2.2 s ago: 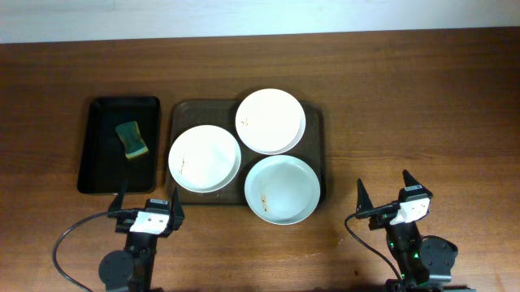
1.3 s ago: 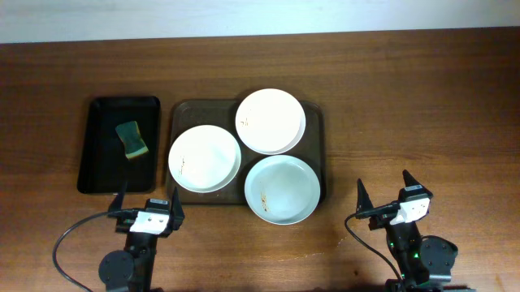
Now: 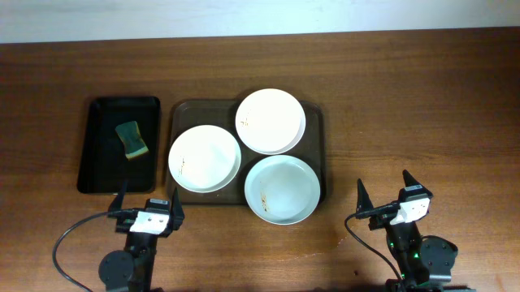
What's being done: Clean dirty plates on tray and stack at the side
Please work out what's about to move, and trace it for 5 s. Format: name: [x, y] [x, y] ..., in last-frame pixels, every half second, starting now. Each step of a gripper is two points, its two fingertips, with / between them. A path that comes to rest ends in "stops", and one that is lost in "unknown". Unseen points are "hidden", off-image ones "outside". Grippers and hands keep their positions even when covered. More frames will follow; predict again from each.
robot's left gripper: [128, 181]/[173, 188] [128, 181]/[173, 188] [128, 181]/[173, 188] [128, 181]/[173, 188] [128, 181]/[173, 188] [128, 181]/[173, 188] [135, 179]/[179, 189] [140, 162]/[186, 181] [134, 112]/[178, 134] [137, 81]/[176, 101] [143, 90]/[180, 109]
robot's right gripper: [360, 180]/[402, 172] [360, 180]/[402, 172] [360, 180]/[402, 172] [360, 180]/[402, 172] [360, 180]/[402, 172] [360, 180]/[402, 172] [360, 180]/[402, 172] [369, 167]/[414, 159] [372, 134]/[417, 127] [368, 116]/[411, 107] [282, 119]/[314, 121]

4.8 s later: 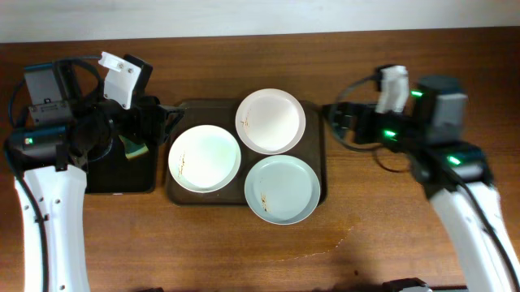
green and yellow sponge: [132, 140] [132, 140] [132, 140] [132, 140] [132, 140] [132, 140] [132, 140] [137, 139] [147, 133] [158, 127] [176, 146]
robot's left gripper: [145, 91]/[181, 110] [106, 110]/[147, 99] [85, 127]/[123, 108] [84, 126]/[122, 107] [91, 132]/[128, 114] [118, 127]/[151, 118] [126, 138]/[145, 130] [134, 145]/[142, 141] [136, 117]/[136, 117] [151, 125]/[151, 125] [190, 164]/[190, 164]
robot's right gripper: [320, 109]/[352, 108] [249, 121]/[280, 125] [237, 127]/[270, 130] [227, 158]/[245, 157] [231, 156]/[239, 156] [235, 156]/[235, 156] [235, 157]/[235, 156] [235, 157]/[235, 157] [234, 159]/[235, 159] [241, 159]/[241, 159] [242, 157]/[242, 157]

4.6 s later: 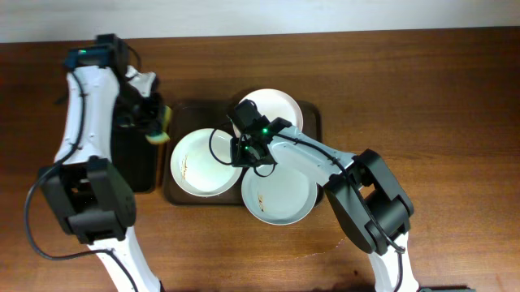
green and yellow sponge: [160, 126] [180, 151] [197, 165] [206, 146] [219, 142] [214, 141] [221, 152] [191, 155] [207, 135] [192, 97] [173, 91]
white plate: [206, 162] [209, 163] [212, 160] [213, 147] [211, 150] [203, 155] [202, 154] [203, 154] [206, 150] stops
robot's left gripper: [162, 128]/[162, 128] [190, 165]/[190, 165] [204, 170]/[204, 170] [200, 153]/[200, 153] [226, 140]/[226, 140] [213, 146]/[213, 146] [219, 155]/[219, 155] [191, 167]/[191, 167] [221, 141]/[221, 141] [184, 93]/[184, 93] [174, 94]/[174, 94]

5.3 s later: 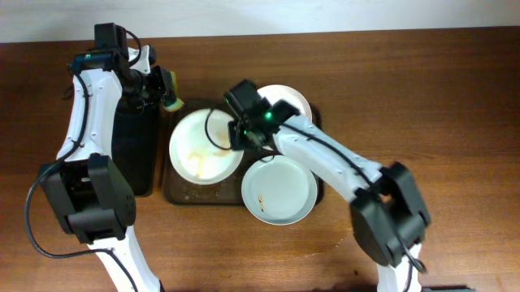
green and yellow sponge: [173, 92] [154, 92] [154, 92] [154, 92] [154, 92] [154, 92] [154, 92] [157, 97] [175, 111] [192, 126] [206, 137]
white plate: [206, 147] [230, 121] [289, 125] [349, 128] [385, 133] [387, 138] stops
pale blue plate: [279, 190] [279, 190] [279, 190] [279, 190] [279, 190] [279, 190] [270, 186] [230, 171] [226, 167] [222, 163] [218, 161]
robot's left gripper: [173, 94]/[173, 94] [154, 94]/[154, 94] [151, 95]/[151, 95] [151, 95]/[151, 95] [154, 95]/[154, 95] [154, 95]/[154, 95] [154, 95]/[154, 95] [154, 101]/[154, 101] [156, 101]/[156, 101] [185, 135]/[185, 135] [205, 140]/[205, 140]
robot's right gripper: [242, 136]/[242, 136] [263, 111]/[263, 111] [265, 98]/[265, 98] [364, 95]/[365, 95] [417, 151]/[424, 156] [324, 162]/[340, 168] [311, 185]/[313, 185] [258, 170]/[258, 170] [251, 163]/[263, 167] [252, 164]/[253, 164] [251, 167]/[251, 167]

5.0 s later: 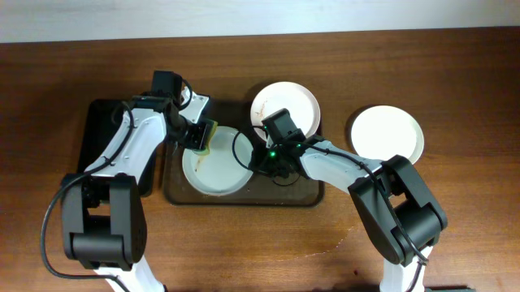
green and yellow sponge: [206, 137] [200, 170] [228, 140] [205, 154] [219, 162] [209, 160] [204, 134] [206, 128] [192, 118] [178, 108] [169, 102]
pale blue plate: [218, 161] [216, 170] [217, 163] [216, 164] [217, 163] [218, 158] [221, 148] [220, 153] [229, 160] [239, 168] [243, 165]
robot's left gripper: [205, 140]/[205, 140] [200, 176]/[200, 176] [230, 143]/[230, 143] [200, 164]/[200, 164] [227, 148]/[227, 148] [209, 179]/[209, 179] [211, 137]/[211, 137] [195, 123]/[195, 123] [174, 101]/[174, 101] [169, 101]/[169, 101] [169, 101]/[169, 101]
robot's right gripper: [251, 167]/[251, 167] [250, 168]/[250, 168] [251, 168]/[251, 168] [250, 168]/[250, 168] [253, 166]/[253, 166] [251, 167]/[251, 167] [250, 165]/[251, 165] [251, 164]/[251, 165] [247, 160]/[256, 162] [265, 162]/[265, 162] [276, 161]/[276, 161]

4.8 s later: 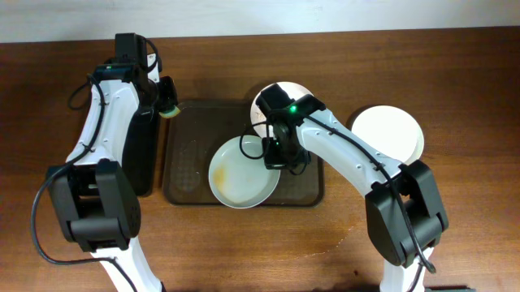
green and yellow sponge: [169, 102] [169, 102] [169, 102] [169, 102] [169, 102] [169, 102] [169, 102] [169, 102] [169, 102] [169, 102] [193, 122]
pale blue plate: [245, 172] [241, 155] [237, 139] [256, 130] [308, 132] [361, 134] [382, 135] stops
pinkish white plate: [285, 114] [285, 114] [285, 114] [285, 114] [285, 114] [285, 114] [285, 115] [285, 116] [246, 147] [246, 147] [237, 144]
robot's right gripper: [278, 166]/[278, 166] [267, 149]/[267, 149] [260, 134]/[261, 134] [253, 126]/[253, 126] [348, 113]/[348, 113] [416, 146]/[418, 147] [332, 106]/[347, 112] [307, 139]/[311, 140] [267, 153]/[288, 157] [268, 141]/[280, 140] [263, 150]/[263, 150]

